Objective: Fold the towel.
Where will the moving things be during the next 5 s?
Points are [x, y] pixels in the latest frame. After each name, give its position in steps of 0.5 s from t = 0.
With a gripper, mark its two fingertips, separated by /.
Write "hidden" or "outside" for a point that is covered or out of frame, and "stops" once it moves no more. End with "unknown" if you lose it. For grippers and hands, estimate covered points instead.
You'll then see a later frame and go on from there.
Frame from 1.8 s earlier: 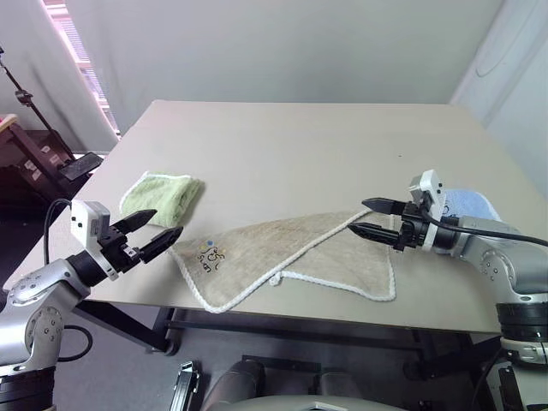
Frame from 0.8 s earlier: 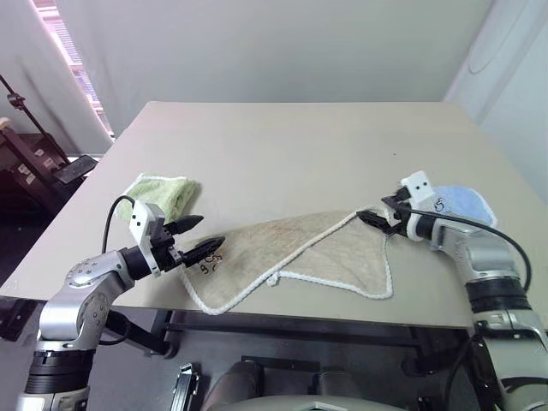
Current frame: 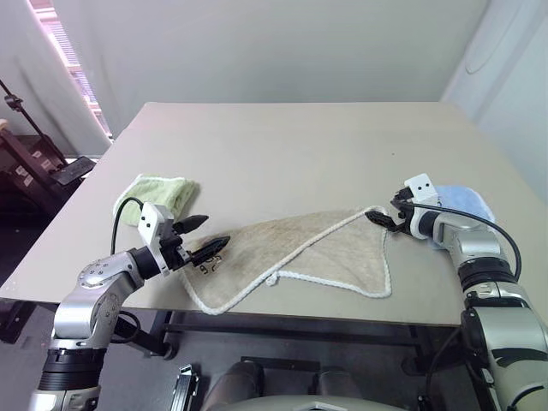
beige towel: [287, 254] [287, 254] [289, 248] [294, 216] [298, 179] [297, 175] [296, 173] [296, 174] [294, 172] [294, 131] [296, 147]
left gripper: [209, 217]/[230, 237] [208, 220]/[230, 240] [201, 229]/[224, 251] [205, 241]/[227, 268] [232, 239]/[252, 270] [246, 252]/[265, 283] [254, 261]/[267, 281] [258, 265]/[261, 270] [176, 189]/[178, 192] [182, 91]/[186, 92] [202, 135]/[205, 138]
right gripper: [390, 201]/[365, 213] [381, 205]/[370, 212] [372, 186]/[368, 190] [364, 118]/[360, 122] [354, 59]/[349, 63] [349, 52]/[344, 55] [348, 52]/[344, 56] [350, 58]/[346, 62] [393, 88]/[389, 91] [408, 87]/[405, 91] [403, 121]/[400, 123]

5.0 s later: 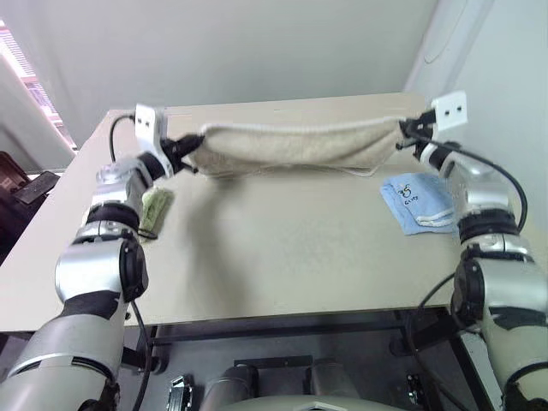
beige towel: [296, 147] [291, 205] [288, 234] [286, 259] [281, 251] [275, 244] [271, 242] [269, 242] [266, 242] stops
left gripper: [202, 135]/[205, 138] [177, 193]/[181, 196] [166, 230]/[170, 233] [158, 260]/[161, 264] [163, 243]/[166, 246] [168, 226]/[171, 229] [173, 218]/[183, 226] [177, 213]/[198, 230] [217, 233]/[234, 257] [233, 242]/[248, 268] [230, 243]/[247, 269]
right gripper: [403, 121]/[400, 123] [402, 182]/[396, 187] [412, 236]/[406, 241] [421, 281]/[416, 287] [396, 251]/[391, 256] [370, 222]/[366, 225] [370, 221]/[365, 222] [384, 229]/[378, 226] [376, 269]/[370, 258] [365, 273]/[356, 257] [362, 261]/[355, 253]

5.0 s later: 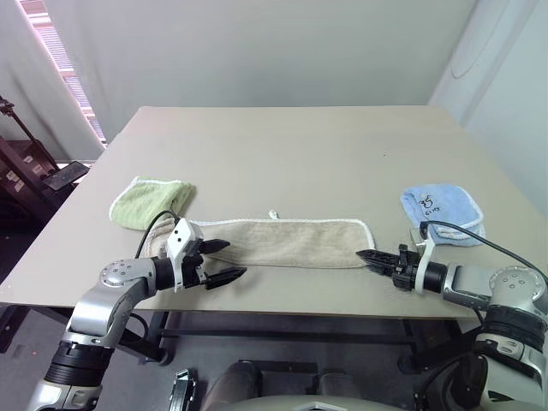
beige towel: [262, 242] [298, 250] [325, 253] [321, 252] [304, 251] [295, 252] stops
right gripper: [362, 261]/[355, 253] [403, 268]/[398, 263] [437, 261]/[432, 258] [409, 247]/[405, 245] [355, 253]/[351, 253] [326, 259]/[322, 266] [319, 255]/[316, 281] [324, 242]/[323, 278] [336, 237]/[335, 270] [340, 247]/[338, 279] [330, 238]/[328, 271]

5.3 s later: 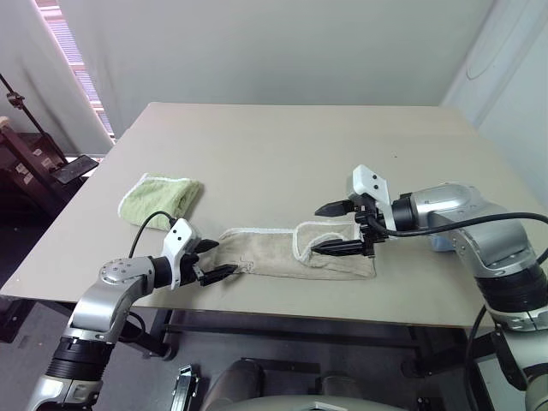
left gripper: [219, 243]/[238, 266] [221, 245]/[239, 268] [220, 247]/[240, 270] [215, 244]/[235, 266] [206, 238]/[228, 259] [196, 243]/[220, 260] [188, 250]/[213, 264] [186, 254]/[203, 259] [200, 261]/[209, 257] [205, 260]/[216, 248] [206, 261]/[218, 244]
right gripper: [314, 213]/[311, 248] [330, 225]/[326, 241] [310, 228]/[307, 234] [295, 216]/[292, 227] [293, 200]/[288, 218] [295, 194]/[288, 209] [294, 198]/[286, 213] [303, 195]/[295, 208] [302, 194]/[293, 207] [304, 191]/[294, 204] [307, 189]/[296, 202]

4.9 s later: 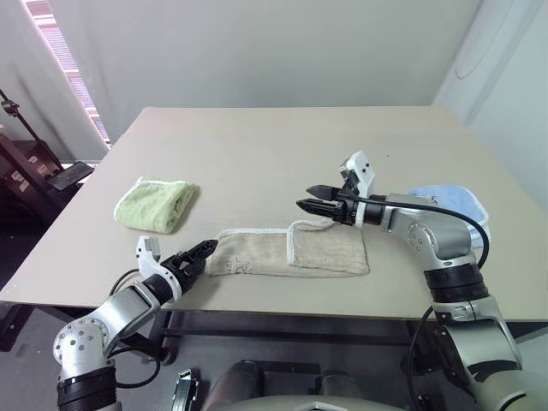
beige towel: [289, 251] [287, 253] [294, 253] [298, 251] [303, 250] [313, 249] [322, 246] [326, 246] stops
left gripper: [206, 259]/[218, 241] [205, 265]/[216, 257] [211, 270]/[223, 254] [219, 255]/[228, 244] [227, 240]/[233, 234] [249, 223]/[252, 221] [317, 234]/[320, 236] [349, 250]/[355, 257] [354, 259]/[367, 276] [321, 205]/[330, 227] [302, 222]/[306, 230]
right gripper: [306, 189]/[295, 202] [311, 189]/[301, 202] [311, 187]/[300, 201] [317, 188]/[306, 202] [323, 189]/[313, 202] [337, 193]/[327, 205] [365, 213]/[354, 226] [383, 221]/[370, 233] [387, 218]/[373, 229] [360, 204]/[351, 213] [335, 219]/[332, 223]

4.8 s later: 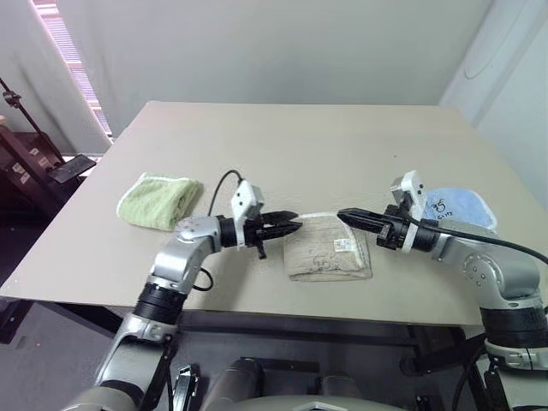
beige towel: [327, 247] [325, 251] [321, 250] [318, 248] [318, 248] [318, 248] [318, 248] [314, 247] [305, 246] [325, 202] [378, 134]
left gripper: [299, 215]/[303, 224] [307, 233]/[310, 238] [292, 238]/[295, 239] [273, 243]/[280, 237] [270, 255]/[284, 242] [263, 254]/[271, 251] [259, 252]/[266, 251] [258, 250]/[265, 249] [258, 247]/[266, 247] [256, 239]/[264, 239] [256, 229]/[264, 230]
right gripper: [339, 211]/[337, 215] [328, 231]/[325, 234] [327, 222]/[320, 229] [330, 210]/[320, 220] [338, 223]/[328, 229] [360, 239]/[354, 238] [357, 245]/[350, 240] [343, 246]/[335, 240] [326, 245]/[320, 241] [345, 207]/[341, 203] [397, 142]/[395, 137]

